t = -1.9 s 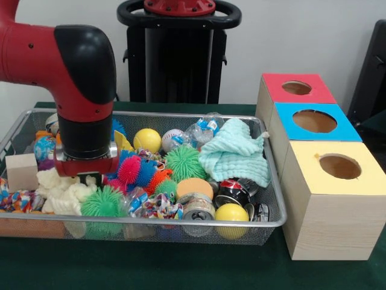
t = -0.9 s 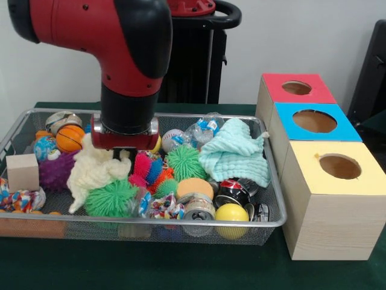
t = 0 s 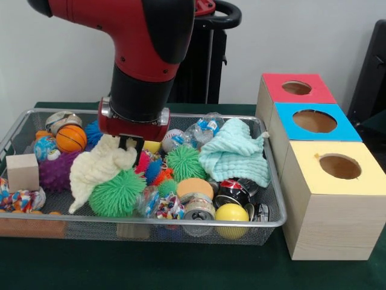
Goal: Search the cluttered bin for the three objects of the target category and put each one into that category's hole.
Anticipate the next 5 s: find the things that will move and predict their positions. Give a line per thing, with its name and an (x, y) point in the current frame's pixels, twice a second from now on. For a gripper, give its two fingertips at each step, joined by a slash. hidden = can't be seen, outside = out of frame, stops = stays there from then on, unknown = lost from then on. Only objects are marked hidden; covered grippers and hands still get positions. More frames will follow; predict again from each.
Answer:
cream cloth: (100, 167) (104, 164) (106, 166) (98, 176) (86, 185) stops
green spiky ball: (117, 193) (123, 190) (124, 192) (105, 204) (84, 217) stops
gripper: (123, 164)/(122, 164) (129, 162)/(127, 162) (131, 165)/(129, 164) (138, 165)/(113, 160) (140, 168)/(115, 163) (133, 164)/(108, 159) (99, 140)/(75, 133) (40, 102)/(19, 94) (14, 94)/outside (35, 104)/(13, 96) (50, 116)/(29, 109)

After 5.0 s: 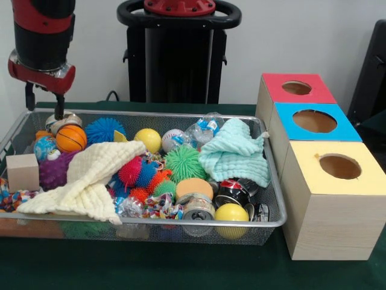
small orange basketball: (71, 139) (71, 139) (71, 139) (74, 140) (72, 140) (72, 138) (72, 138) (75, 139) (82, 141) (103, 140) (116, 143)
gripper: (50, 116)/(29, 109) (58, 124)/(37, 118) (52, 134)/(31, 128) (54, 145)/(32, 139) (50, 151)/(29, 146) (41, 157)/(22, 153) (45, 164)/(26, 161) (38, 165)/(38, 165) (43, 166)/(43, 166) (71, 156)/(71, 156) (104, 146)/(104, 146)

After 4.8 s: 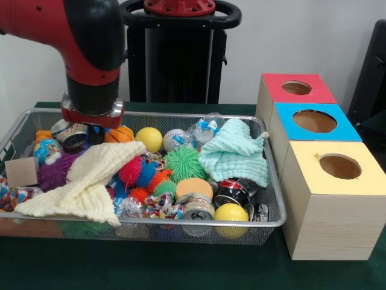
cream cloth: (86, 186) (85, 188) (74, 189) (34, 183) (28, 181) (30, 178) (42, 175) (53, 169) (55, 163) (53, 161) (53, 161)
green spiky ball: (83, 217) (83, 217) (82, 213) (80, 210) stops
small orange basketball: (119, 140) (114, 147) stops
purple spiky ball: (59, 173) (58, 173) (57, 175) (62, 170) (67, 166) (72, 163) (77, 159) (78, 156) (77, 152) stops
wooden cube: (22, 173) (22, 173) (22, 173) hidden hidden hidden hidden (24, 167) stops
gripper: (93, 144)/(93, 144) (121, 159)/(121, 159) (71, 182)/(71, 182) (15, 177)/(2, 173) (30, 179)/(10, 174) (32, 175)/(11, 170) (50, 163)/(28, 159) (66, 152)/(44, 149) (65, 143)/(45, 140) (56, 142)/(36, 139) (56, 144)/(36, 140)

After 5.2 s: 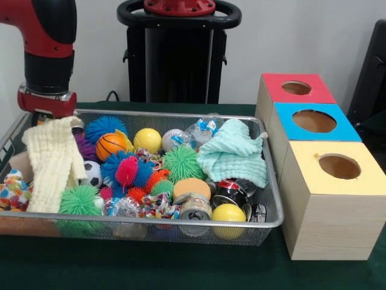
cream cloth: (53, 161) (51, 165) (49, 167) (49, 166) (54, 162) (61, 163) (67, 173) (72, 186) (67, 188) (64, 186) (65, 182)
purple spiky ball: (75, 152) (75, 153) (75, 153) (75, 153) (77, 153) hidden hidden (67, 162) (65, 163) (64, 163) (66, 159)
gripper: (57, 146)/(37, 142) (53, 152)/(35, 149) (40, 153)/(40, 153) (39, 153)/(39, 153) (55, 138)/(55, 138) (81, 139)/(81, 139) (92, 167)/(92, 167) (94, 187)/(94, 187) (96, 186)/(72, 182) (89, 186)/(65, 181) (86, 173)/(62, 167)

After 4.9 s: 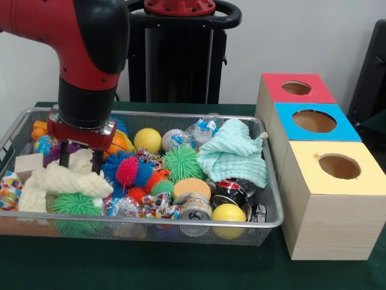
cream cloth: (63, 182) (71, 180) (72, 190) stops
gripper: (87, 174)/(63, 169) (89, 152)/(64, 145) (100, 135)/(73, 127) (106, 130)/(79, 122) (137, 136)/(112, 129) (165, 135)/(143, 129) (179, 126)/(159, 118) (194, 117)/(175, 109) (202, 119)/(185, 111) (191, 122)/(174, 113) (188, 121)/(171, 111)

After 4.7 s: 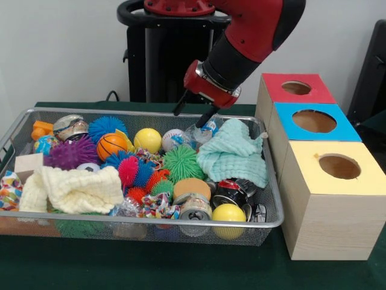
gripper: (191, 122)/(174, 113) (191, 121)/(173, 110) (206, 132)/(187, 121) (164, 202)/(144, 191) (165, 193)/(146, 180) (191, 147)/(171, 132) (209, 134)/(187, 119) (204, 130)/(183, 116) (204, 138)/(184, 125) (226, 146)/(210, 135) (218, 144)/(202, 133)

